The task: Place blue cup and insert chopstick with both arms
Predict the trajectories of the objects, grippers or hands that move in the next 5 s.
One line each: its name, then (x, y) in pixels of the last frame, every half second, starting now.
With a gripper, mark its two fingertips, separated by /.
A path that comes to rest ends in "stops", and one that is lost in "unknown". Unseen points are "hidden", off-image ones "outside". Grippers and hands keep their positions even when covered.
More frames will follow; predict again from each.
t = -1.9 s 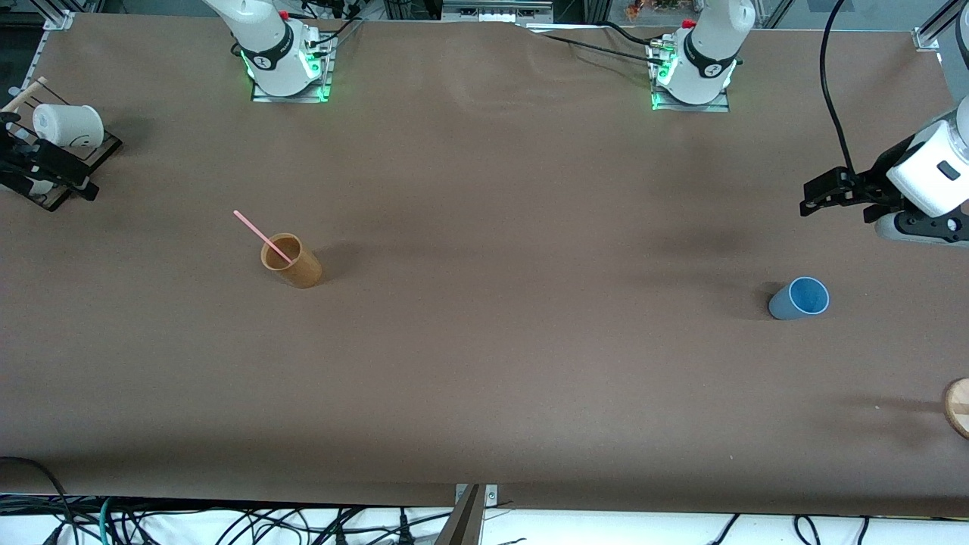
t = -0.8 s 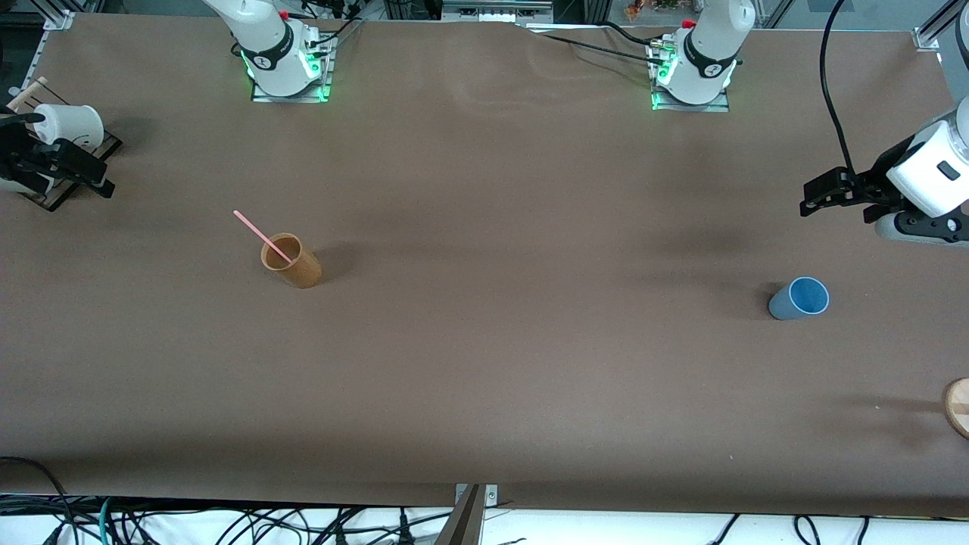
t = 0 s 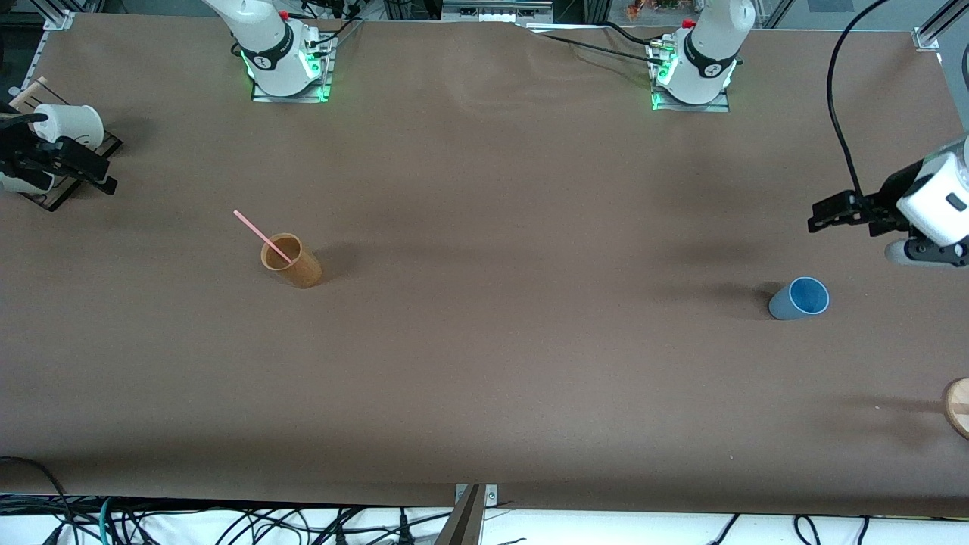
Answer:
blue cup: (799, 298) (799, 298) (799, 298) (799, 298) (799, 298) (799, 298) (799, 298) (799, 298) (795, 300) (791, 302) (723, 302)
robot's left gripper: (812, 225)/(868, 229) (823, 274)/(874, 275) (839, 300)/(885, 303) (816, 308)/(860, 311) (810, 311)/(853, 315) (809, 309)/(853, 315) (812, 305)/(857, 313) (799, 298)/(836, 305) (807, 301)/(815, 303) (813, 306)/(815, 307) (750, 318)/(752, 318)

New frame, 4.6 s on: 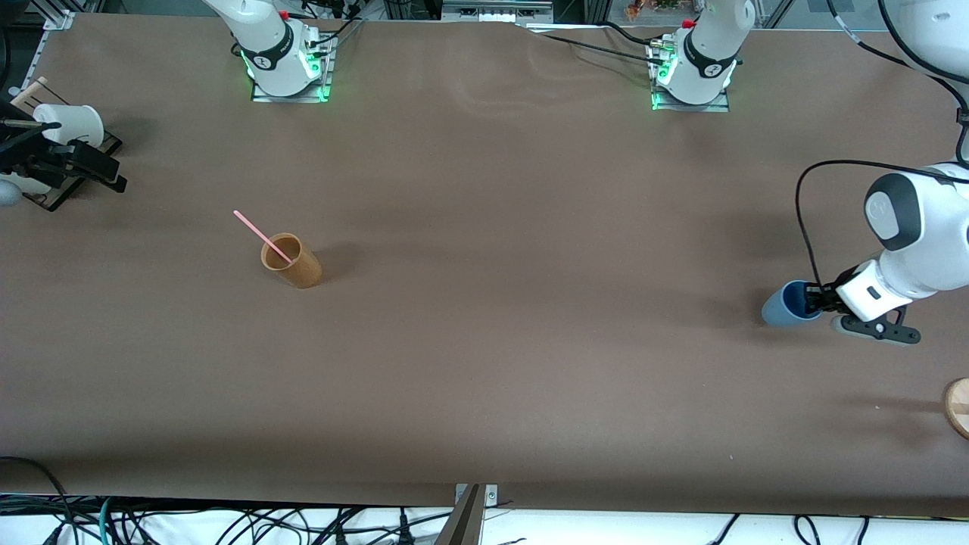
blue cup: (790, 303) (695, 302) (599, 302) (528, 301) hidden hidden (475, 282) stops
robot's left gripper: (806, 310)/(809, 310) (713, 317)/(715, 318) (605, 304)/(607, 304) (533, 299)/(536, 299) (495, 280)/(497, 280) (487, 285)/(498, 285) (488, 291)/(529, 289) (558, 298)/(610, 290) (720, 285)/(777, 277) (810, 259)/(866, 253) (835, 232)/(892, 229)
robot's right gripper: (62, 182)/(121, 187) (63, 183)/(122, 187) (68, 184)/(127, 188) (70, 184)/(128, 187) (75, 175)/(133, 179) (81, 177)/(139, 177) (145, 203)/(198, 188) (216, 229)/(259, 205) (228, 231)/(264, 208) (247, 231)/(261, 222) (254, 228)/(257, 226)

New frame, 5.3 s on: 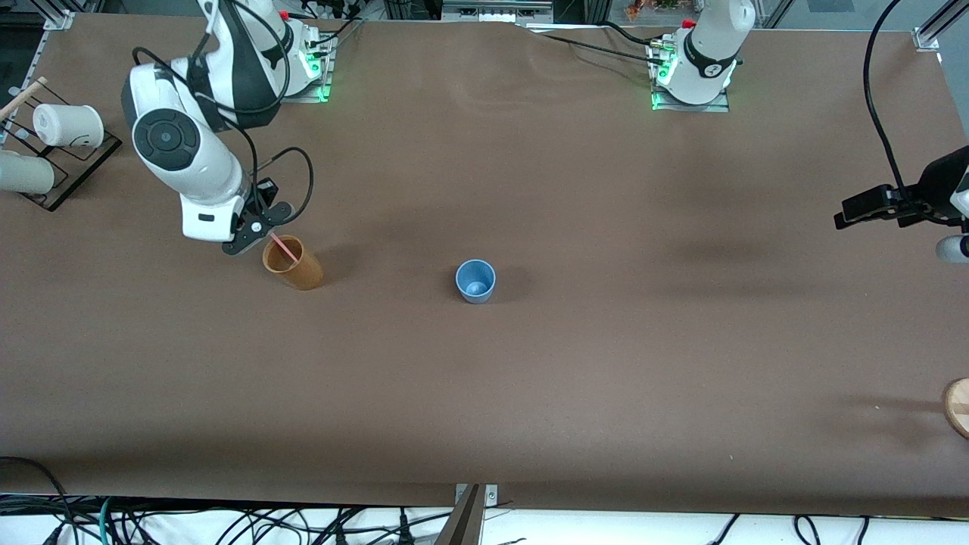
pink chopstick: (272, 236) (290, 197) (391, 185) (436, 225) (465, 254) stops
robot's left gripper: (839, 222)/(896, 221) (824, 204)/(883, 209) (820, 207)/(877, 210) (822, 208)/(880, 211) (821, 210)/(878, 213) (814, 214)/(871, 218) stops
robot's right gripper: (252, 220)/(256, 217) (248, 161)/(252, 158) (365, 145)/(369, 143) (438, 182)/(442, 181) (453, 214)/(457, 213) (443, 225)/(466, 222) (355, 242)/(409, 243) (217, 236)/(276, 240) (132, 216)/(190, 220) (111, 211)/(169, 216) (103, 202)/(160, 209)

